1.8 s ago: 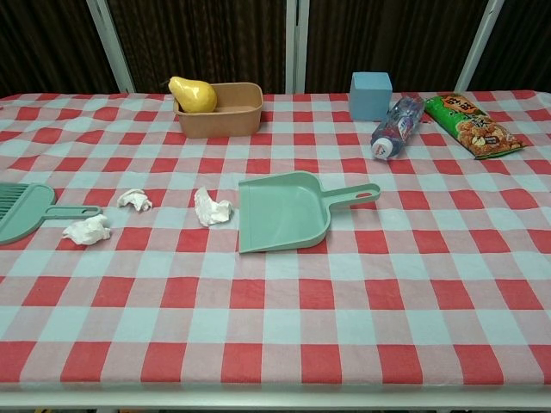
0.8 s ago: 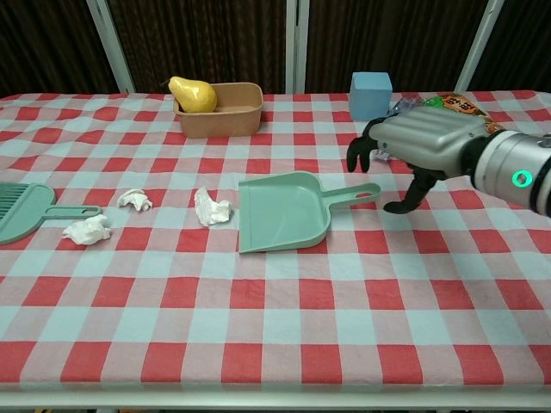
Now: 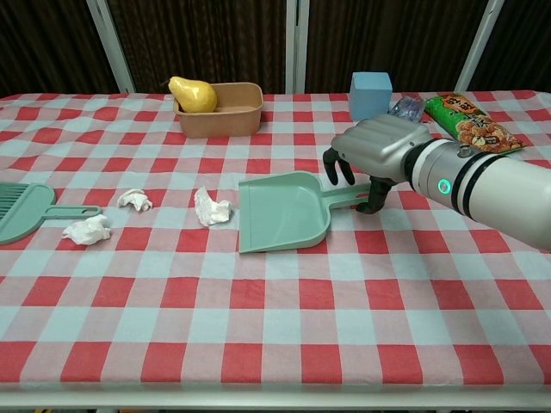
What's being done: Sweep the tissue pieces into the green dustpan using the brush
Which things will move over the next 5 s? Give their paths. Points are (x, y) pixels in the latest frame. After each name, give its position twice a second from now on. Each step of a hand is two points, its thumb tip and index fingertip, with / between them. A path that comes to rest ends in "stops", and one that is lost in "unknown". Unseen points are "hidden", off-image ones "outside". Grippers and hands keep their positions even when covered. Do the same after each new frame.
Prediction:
green dustpan: (291, 210) (291, 210) (296, 213) (320, 180) (332, 170) (333, 173) (334, 176) (335, 183) (327, 193) (310, 200) (299, 205)
green hand brush: (21, 213) (21, 213) (21, 213) (21, 213) (21, 213) (21, 213) (21, 213) (21, 210) (24, 199) (65, 195) (107, 194)
crumpled white tissue: (87, 231) (87, 231) (87, 231) (87, 231) (87, 231) (87, 231) (87, 231) (86, 231) (87, 231) (87, 231) (109, 226)
left robot hand: outside outside outside (39, 206)/(57, 160) (53, 217)/(62, 177) (62, 225)/(64, 194) (64, 225)/(62, 203) (65, 216)/(61, 199) (65, 192)/(56, 177) (94, 171)/(85, 158) (135, 169)/(126, 157)
right robot hand: (357, 208)/(335, 183) (350, 206)/(333, 188) (351, 203)/(337, 188) (378, 172)/(363, 156) (393, 162)/(377, 147) (393, 166)/(377, 150) (394, 169)/(378, 153) (393, 175)/(378, 159) (385, 182)/(369, 166) (366, 186)/(350, 171) (354, 189)/(339, 175)

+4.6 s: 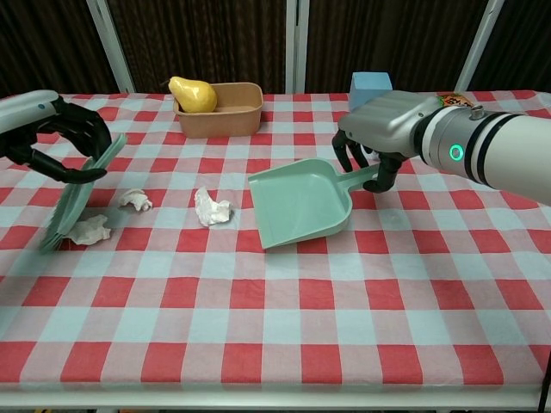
green dustpan: (308, 200) (297, 206) (289, 200) (279, 199) (268, 204) (268, 205) (268, 206) (264, 208) (263, 208) (270, 203) (282, 198)
green hand brush: (76, 195) (114, 194) (173, 184) (222, 178) (251, 174) (247, 154) (168, 183) (218, 187) (253, 181) (229, 167) (162, 168)
crumpled white tissue: (88, 231) (114, 225) (168, 223) (207, 223) (219, 224) (218, 216) (189, 224) (223, 227) (256, 225) (274, 218) (284, 214)
crumpled white tissue: (134, 200) (135, 200) (183, 199) (212, 198) hidden (231, 192) (230, 194) hidden hidden (273, 181) (281, 180)
crumpled white tissue: (212, 208) (212, 208) (219, 207) (225, 207) (222, 207) (214, 201) (208, 208) (237, 206) (265, 203) (280, 196) (291, 192)
left robot hand: (105, 172)/(96, 159) (143, 168)/(133, 157) (201, 158)/(190, 148) (251, 148)/(238, 140) (285, 138)/(269, 131) (284, 118)/(268, 110) (203, 154)/(190, 143) (254, 156)/(240, 147) (288, 151)/(273, 142) (263, 139)/(248, 128) (203, 153)/(193, 138)
right robot hand: (364, 186)/(349, 171) (351, 190)/(337, 176) (342, 188)/(329, 173) (332, 189)/(319, 174) (321, 194)/(309, 179) (321, 198)/(310, 183) (319, 199)/(308, 184) (317, 199)/(306, 184) (315, 200)/(304, 185) (322, 195)/(311, 180) (338, 191)/(320, 170)

